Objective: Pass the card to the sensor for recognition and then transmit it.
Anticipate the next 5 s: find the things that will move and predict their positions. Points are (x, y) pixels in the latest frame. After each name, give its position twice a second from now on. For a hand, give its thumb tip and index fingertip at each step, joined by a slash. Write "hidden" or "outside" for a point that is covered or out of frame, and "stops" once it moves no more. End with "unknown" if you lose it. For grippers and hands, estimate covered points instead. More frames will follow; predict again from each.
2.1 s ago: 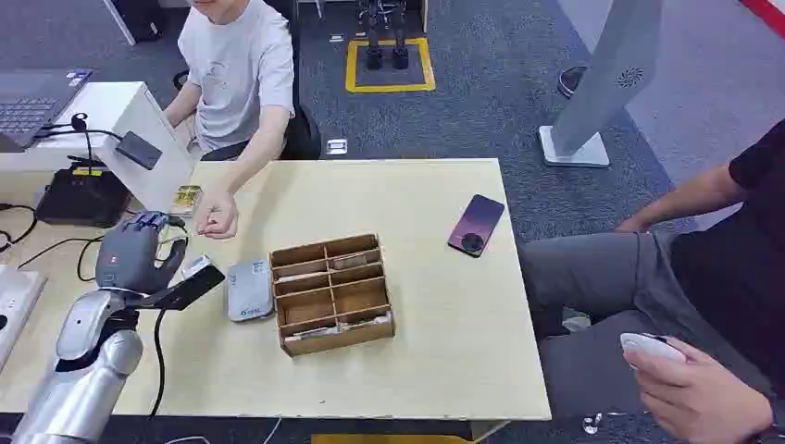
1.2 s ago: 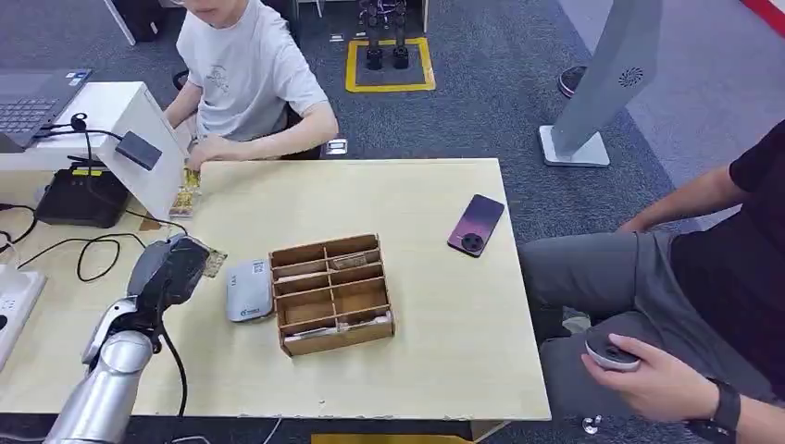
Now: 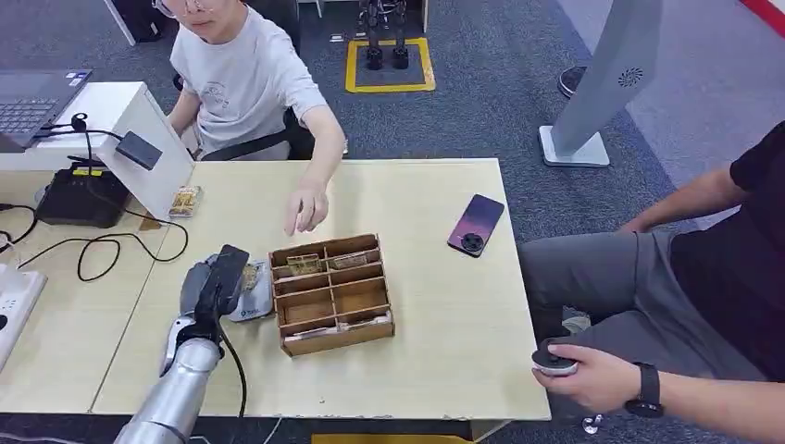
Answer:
gold patterned card: (242, 276) (230, 275) (224, 276) (214, 261) (179, 217) (145, 173) (179, 176) (214, 178) (223, 184) (216, 183) (216, 183)
gold patterned card: (304, 264) (303, 264) (303, 265) (309, 267) (317, 270) (325, 274) stops
wooden compartment organizer: (331, 294) (331, 294) (331, 294) (334, 296) (341, 300) (348, 304) stops
white and black computer mouse: (556, 359) (553, 360) (559, 346) (568, 324) (569, 307) (569, 289) (641, 269) (713, 250) (715, 248) (660, 255) (662, 247)
five-fingered robot hand: (234, 277)/(228, 262) (225, 279)/(215, 263) (224, 282)/(217, 266) (214, 267)/(210, 252) (178, 224)/(176, 211) (142, 182)/(142, 170) (197, 217)/(183, 176) (252, 253)/(223, 182) (289, 288)/(276, 208) (305, 304)/(319, 231) (301, 305)/(316, 230)
right hand of person in white: (287, 226)/(291, 235) (296, 261)/(307, 265) (303, 262)/(305, 265) (302, 254)/(291, 264) (257, 224)/(262, 236) (212, 194)/(234, 209) (225, 187)/(236, 199) (237, 181)/(237, 189) (230, 187)/(225, 196) (211, 194)/(204, 206) (218, 190)/(210, 202)
right hand of person in black, with wristwatch: (549, 348)/(534, 370) (547, 348)/(532, 369) (555, 333)/(535, 351) (566, 310)/(538, 326) (566, 290)/(537, 306) (565, 271)/(536, 287) (642, 257)/(608, 265) (718, 244)/(680, 243) (721, 244)/(682, 242) (670, 251)/(630, 253) (674, 243)/(633, 245)

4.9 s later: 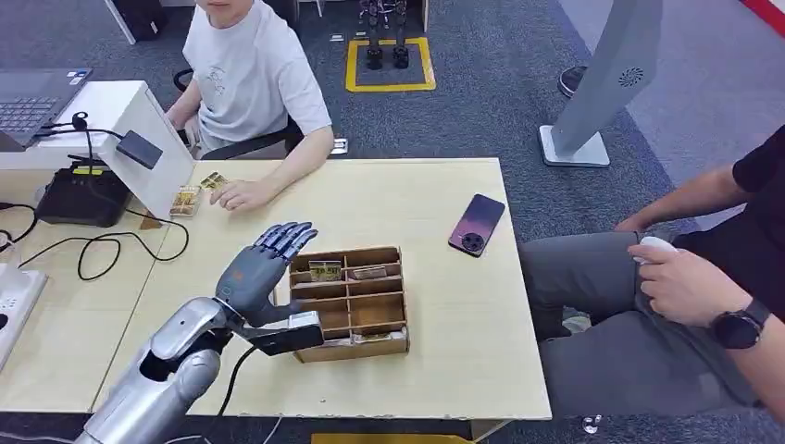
gold patterned card: (325, 271) (325, 271) (325, 271) (325, 271) (325, 271) (325, 271) (323, 270) (318, 268) (313, 267) (295, 244) (277, 178)
wooden compartment organizer: (348, 304) (348, 304) (348, 304) (348, 304) (348, 304) (348, 304) (347, 308) (345, 316) (343, 325) stops
white and black computer mouse: (657, 251) (682, 229) (673, 227) (667, 226) (661, 226) (657, 227) (667, 224) (694, 213) (721, 202) (718, 191) (624, 204)
five-fingered robot hand: (303, 307)/(316, 231) (294, 298)/(316, 226) (294, 292)/(321, 229) (305, 281)/(326, 217) (314, 282)/(336, 220) (317, 284)/(340, 227) (316, 280)/(337, 237) (312, 275)/(327, 245) (309, 271)/(317, 252) (289, 244)/(297, 225) (270, 182)/(276, 163)
right hand of person in white: (218, 189)/(210, 201) (218, 194)/(210, 206) (220, 193)/(211, 206) (220, 193)/(211, 206) (220, 193)/(211, 206) (220, 193)/(211, 206) (234, 196)/(227, 209) (268, 206)/(268, 218) (303, 215)/(309, 226) (308, 216)/(315, 228) (295, 214)/(294, 226)
right hand of person in black, with wristwatch: (669, 248)/(628, 249) (697, 224)/(651, 227) (689, 221)/(646, 226) (683, 221)/(641, 226) (677, 221)/(636, 225) (675, 222)/(634, 228) (686, 219)/(644, 225) (714, 209)/(667, 216) (741, 199)/(691, 206) (740, 190)/(688, 196) (646, 196)/(598, 210)

